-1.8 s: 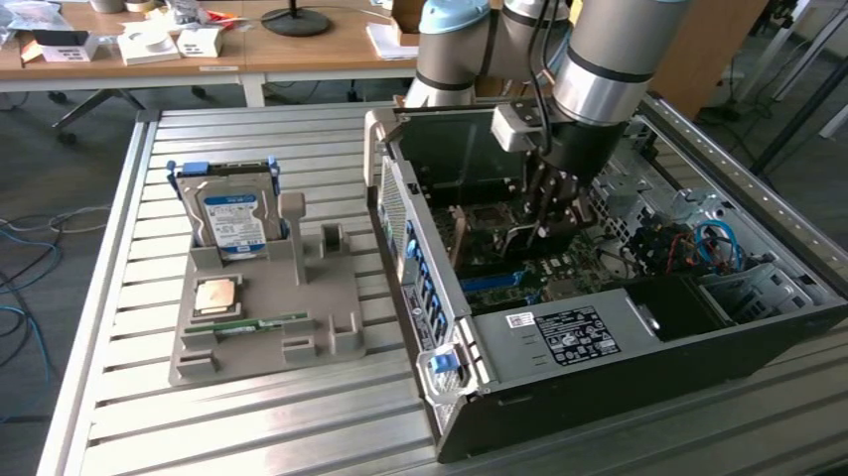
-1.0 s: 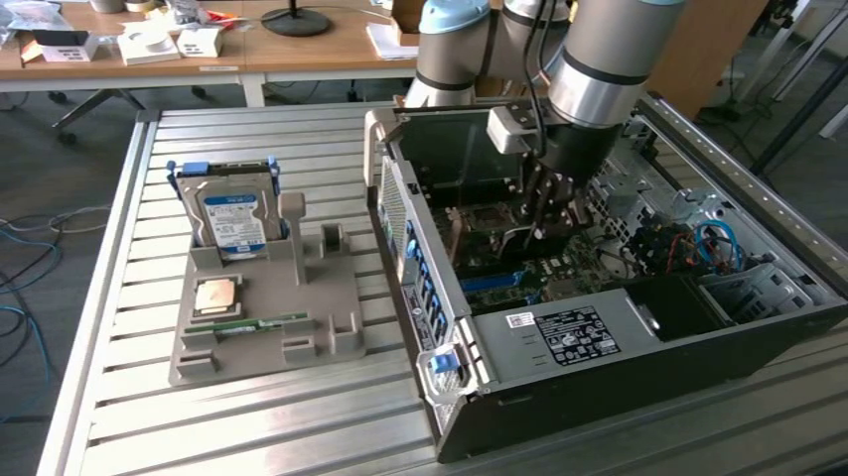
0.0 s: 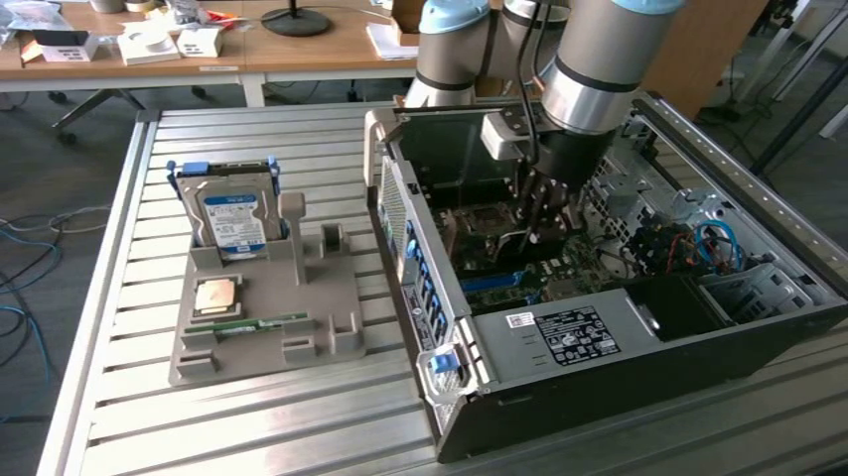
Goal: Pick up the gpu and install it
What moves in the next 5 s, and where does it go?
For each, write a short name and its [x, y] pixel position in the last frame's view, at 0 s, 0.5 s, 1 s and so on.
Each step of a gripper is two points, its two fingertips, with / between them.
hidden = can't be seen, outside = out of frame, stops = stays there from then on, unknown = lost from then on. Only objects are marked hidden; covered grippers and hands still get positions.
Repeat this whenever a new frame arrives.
gripper: [523, 239]/[528, 249] [521, 239]/[527, 249] [519, 242]/[524, 252] [517, 244]/[523, 255] [516, 245]/[521, 255] [513, 246]/[519, 257] stops

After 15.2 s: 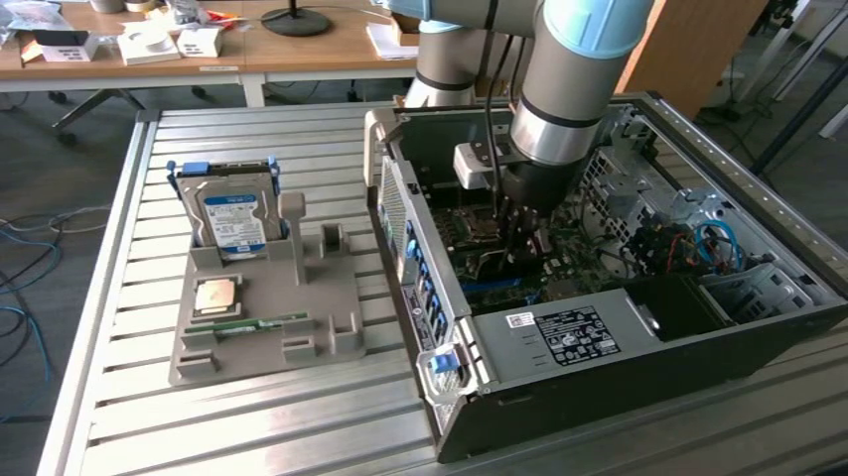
gripper: [502, 257]/[507, 268] [502, 257]/[507, 268] [502, 257]/[507, 268] [502, 257]/[507, 268] [502, 257]/[506, 268] [501, 255]/[508, 270] [502, 252]/[509, 267] [504, 245]/[511, 261] [506, 239]/[514, 254] [508, 233]/[515, 248] [509, 230]/[517, 245]

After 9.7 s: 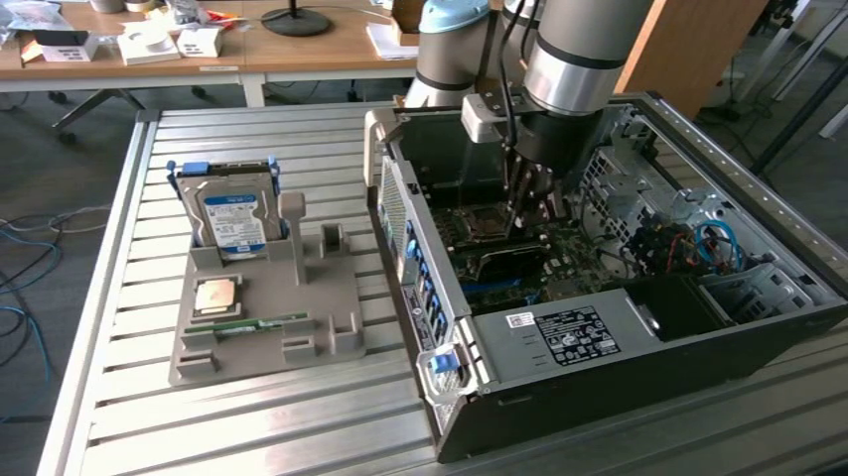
gripper: [514, 233]/[514, 234] [513, 236]/[513, 237] [504, 238]/[505, 239] [503, 238]/[503, 238] [502, 241]/[502, 241] stops

